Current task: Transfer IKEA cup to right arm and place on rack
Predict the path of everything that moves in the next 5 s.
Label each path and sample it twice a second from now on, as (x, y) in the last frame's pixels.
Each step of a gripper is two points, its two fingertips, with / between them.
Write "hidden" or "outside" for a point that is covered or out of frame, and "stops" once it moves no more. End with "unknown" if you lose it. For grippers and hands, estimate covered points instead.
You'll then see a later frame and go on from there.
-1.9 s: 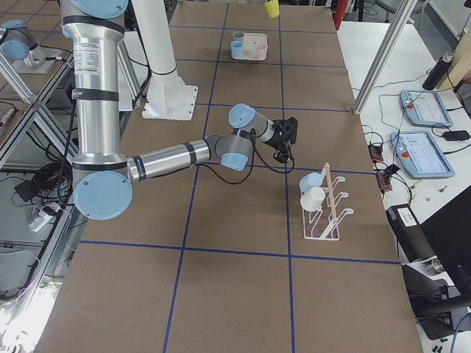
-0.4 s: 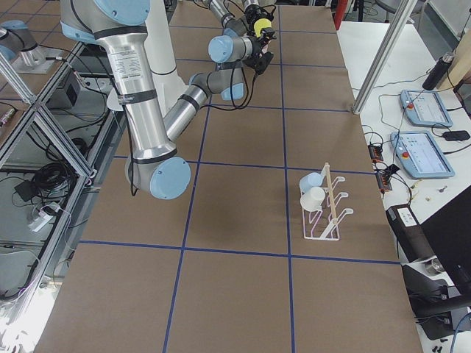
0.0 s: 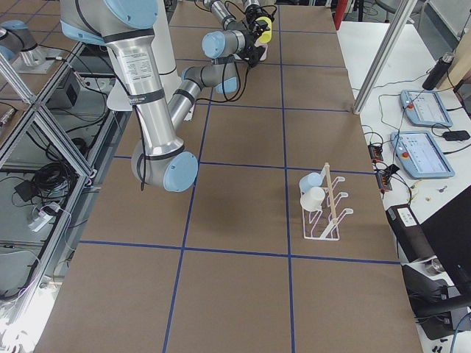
yellow cup: (263, 29) (262, 30) (261, 30) (260, 30) (259, 29) (258, 29) (257, 28) (257, 30) (262, 43) (285, 89) (307, 136)
robot's left gripper: (259, 37)/(259, 36) (259, 34)/(259, 33) (256, 35)/(257, 34) (255, 35)/(256, 34) (254, 35)/(255, 34) (253, 35)/(253, 35) (253, 35)/(253, 34) (249, 38)/(257, 29) (249, 41)/(261, 25) (254, 44)/(265, 28) (257, 47)/(269, 31)
robot's right gripper: (269, 29)/(258, 48) (266, 27)/(255, 45) (266, 25)/(255, 43) (266, 24)/(256, 42) (266, 23)/(256, 42) (266, 24)/(256, 42) (266, 27)/(258, 40) (266, 26)/(258, 39) (268, 37)/(261, 50) (290, 81)/(285, 97) (314, 125)/(311, 140)

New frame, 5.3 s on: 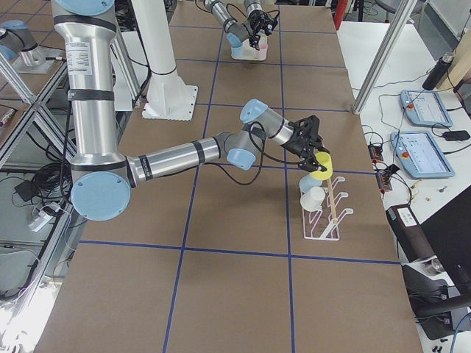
yellow cup: (322, 166) (323, 182) (324, 198) (321, 204) (318, 209) (317, 212) stops
robot's left gripper: (259, 49)/(270, 34) (259, 50)/(270, 35) (259, 51)/(270, 35) (259, 51)/(270, 37) (259, 52)/(270, 37) (259, 52)/(270, 37) (260, 51)/(270, 36) (270, 48)/(277, 35) (275, 33)/(276, 28) (267, 20)/(264, 24) (252, 21)/(248, 26)
robot's right gripper: (328, 155)/(326, 171) (336, 182)/(335, 198) (333, 187)/(331, 203) (327, 194)/(325, 209) (326, 199)/(324, 214) (328, 201)/(326, 217) (331, 196)/(328, 217) (330, 184)/(328, 206) (307, 178)/(305, 200) (292, 175)/(291, 197) (284, 174)/(283, 197)

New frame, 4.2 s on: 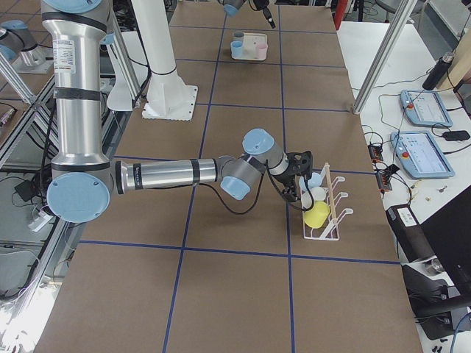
grey cup: (238, 39) (238, 39) (238, 39) (238, 39) (238, 39) (239, 39) (239, 38) (239, 38) (244, 28) (255, 17) (264, 20)
robot's left gripper: (274, 28)/(273, 26) (261, 18)/(258, 23) (249, 22)/(245, 27) (247, 25)/(243, 30) (245, 27)/(242, 32) (243, 28)/(241, 34) (241, 33)/(239, 38) (240, 36)/(240, 37) (245, 23)/(245, 23) (255, 13)/(255, 13) (268, 15)/(268, 15)
robot's right gripper: (300, 176)/(299, 199) (290, 173)/(289, 195) (280, 175)/(279, 198) (274, 175)/(273, 198) (273, 175)/(272, 198) (273, 175)/(272, 198) (273, 175)/(272, 198) (273, 175)/(272, 198) (273, 174)/(273, 197) (277, 164)/(276, 186) (282, 144)/(279, 165)

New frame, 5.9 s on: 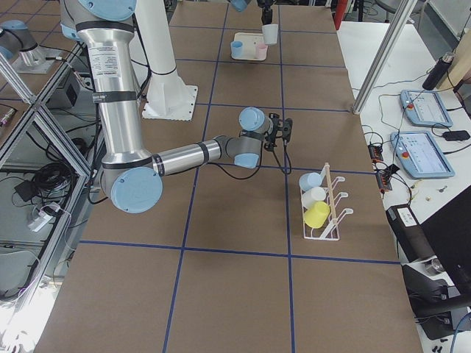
grey cup: (270, 34) (274, 39) (279, 32) (281, 26) (278, 24) (274, 27) (270, 29) stops
robot's left gripper: (269, 34)/(269, 34) (272, 41)/(272, 40) (279, 40)/(280, 39) (279, 31)/(280, 30) (273, 32)/(273, 31) (267, 35)/(267, 34) (264, 35)/(265, 35) stops
robot's right gripper: (278, 125)/(275, 145) (280, 112)/(277, 132) (282, 93)/(276, 113) (278, 63)/(271, 83) (272, 34)/(265, 55) (270, 20)/(263, 41) (270, 19)/(262, 40) (271, 20)/(262, 41) (271, 21)/(263, 42) (272, 22)/(264, 42) (272, 24)/(266, 39)

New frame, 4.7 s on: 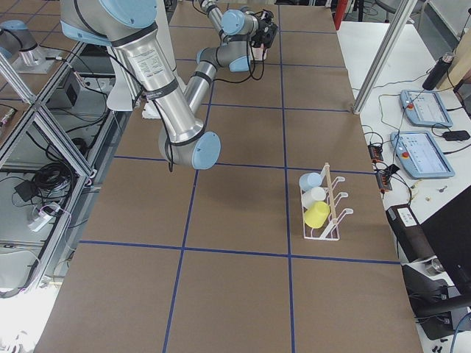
grey cup: (269, 30) (268, 31) (267, 32) (268, 36) (287, 61) (306, 89) (324, 119) (343, 149) (349, 166) (345, 172) (342, 178)
robot's left gripper: (262, 35)/(262, 34) (261, 35)/(262, 34) (258, 40)/(265, 29) (258, 42)/(266, 29) (258, 44)/(266, 31) (258, 45)/(266, 32) (258, 46)/(266, 33) (258, 47)/(266, 34) stops
robot's right gripper: (272, 22)/(265, 41) (272, 24)/(266, 39) (271, 24)/(266, 39) (270, 27)/(264, 42) (283, 51)/(276, 65) (319, 86)/(315, 100) (351, 120)/(351, 133) (358, 145)/(360, 157) (353, 161)/(354, 173) (349, 166)/(351, 178) (346, 169)/(347, 180)

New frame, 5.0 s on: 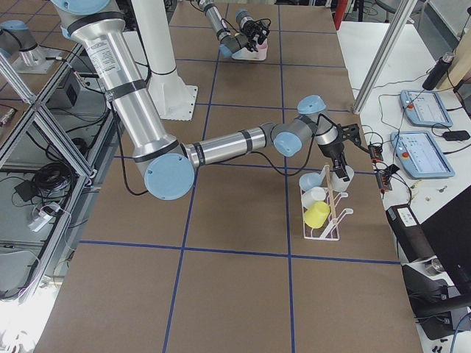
yellow cup: (316, 214) (316, 214) (316, 214) (315, 221) (313, 228) stops
grey cup: (341, 179) (340, 183) (339, 187) (335, 190) (330, 194) stops
white wire cup rack: (325, 207) (325, 207) (325, 207) (322, 212) (319, 217) stops
pale blue cup: (311, 182) (311, 182) (311, 182) (306, 188) (301, 194) stops
white cup: (313, 198) (313, 198) (313, 198) (311, 204) (308, 211) stops
robot's left gripper: (257, 50)/(265, 37) (258, 50)/(265, 37) (262, 45)/(265, 33) (279, 32)/(278, 28) (285, 19)/(283, 22) (271, 21)/(270, 26) (248, 36)/(247, 41) (235, 36)/(232, 41) (233, 37)/(231, 43) (235, 39)/(233, 45) (236, 42)/(234, 47)
robot's right gripper: (345, 169)/(347, 180) (342, 170)/(345, 187) (337, 167)/(340, 184) (327, 172)/(333, 191) (318, 176)/(325, 196) (312, 173)/(319, 194) (301, 173)/(307, 195) (295, 173)/(302, 195) stops

